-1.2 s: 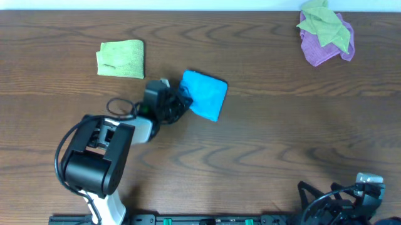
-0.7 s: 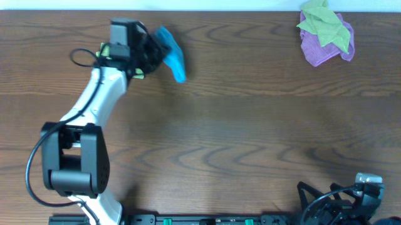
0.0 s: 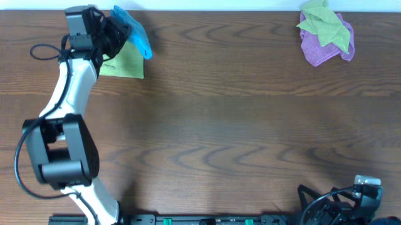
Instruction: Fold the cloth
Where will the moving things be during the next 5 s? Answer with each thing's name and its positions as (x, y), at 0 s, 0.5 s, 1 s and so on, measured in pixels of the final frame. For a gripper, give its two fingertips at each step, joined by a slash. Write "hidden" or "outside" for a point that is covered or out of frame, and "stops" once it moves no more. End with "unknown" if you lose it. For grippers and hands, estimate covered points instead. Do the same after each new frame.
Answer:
blue folded cloth: (133, 32) (135, 26) (134, 39) (128, 50) (127, 54) stops
robot's left gripper: (129, 26)/(129, 25) (130, 22)/(131, 21) (128, 38)/(129, 38) (115, 55)/(115, 54) (101, 73)/(120, 55) (80, 70)/(104, 51) (61, 99)/(96, 82) (72, 150)/(107, 134) (70, 140)/(109, 132) (97, 158)/(130, 161) (107, 157)/(137, 162)
robot's right gripper: (300, 186)/(331, 189) (302, 185)/(332, 189) (303, 184)/(333, 189) (303, 184)/(333, 189) (302, 184)/(333, 189) (296, 183)/(330, 175) (311, 172)/(353, 166) stops

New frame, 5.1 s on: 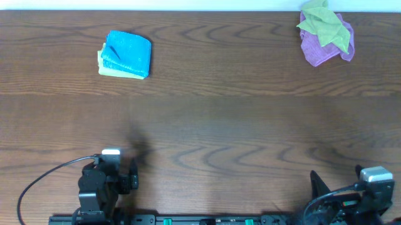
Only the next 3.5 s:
robot's right gripper: (312, 172)/(354, 166) (312, 172)/(354, 166) (296, 146)/(335, 147) (294, 145)/(328, 151) (284, 152)/(316, 155) stops

